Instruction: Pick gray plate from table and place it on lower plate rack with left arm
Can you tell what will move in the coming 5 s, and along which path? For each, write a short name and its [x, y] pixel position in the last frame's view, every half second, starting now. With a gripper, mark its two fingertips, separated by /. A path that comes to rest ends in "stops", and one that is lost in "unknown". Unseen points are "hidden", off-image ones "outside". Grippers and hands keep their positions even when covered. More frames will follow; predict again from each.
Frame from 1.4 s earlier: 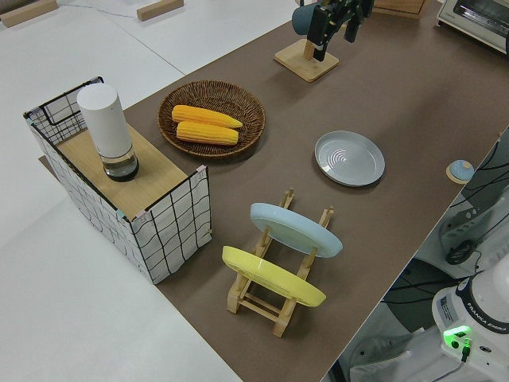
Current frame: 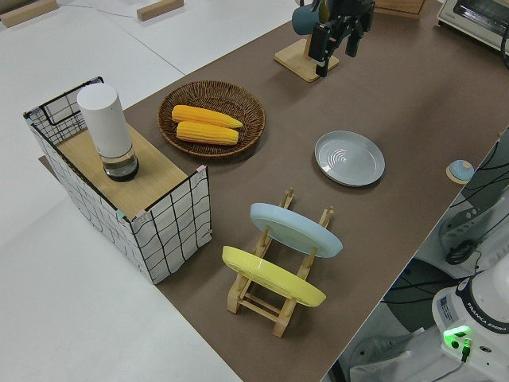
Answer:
gray plate: [349, 158] [349, 158] [349, 158] [349, 158] [349, 158] [349, 158] [348, 160] [346, 154] [344, 140] [344, 129] [344, 120]
robot gripper: [321, 75]/[351, 55] [320, 99]/[348, 77] [319, 126]/[343, 104] [320, 151]/[342, 129] [324, 174]/[344, 153] [325, 188]/[342, 170] [327, 189]/[336, 179] [329, 176]/[332, 172] [327, 153]/[330, 149] [327, 139]/[330, 135] [327, 127]/[330, 123]

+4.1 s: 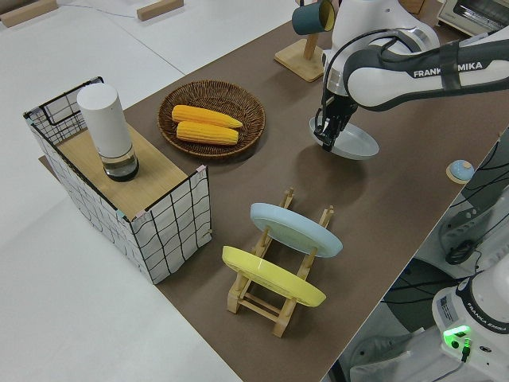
gray plate: [344, 138] [344, 128] [344, 118] [331, 134] [323, 150] [319, 165] [318, 178] [318, 191] [315, 195] stops
robot gripper: [327, 150]/[330, 146] [327, 138]/[330, 134] [327, 125]/[330, 121] [315, 127]/[319, 123] [310, 136]/[313, 133] [309, 147]/[312, 144] [309, 160]/[312, 157] [310, 174]/[313, 171] [307, 175]/[315, 177] [311, 160]/[323, 161] [317, 135]/[333, 130]

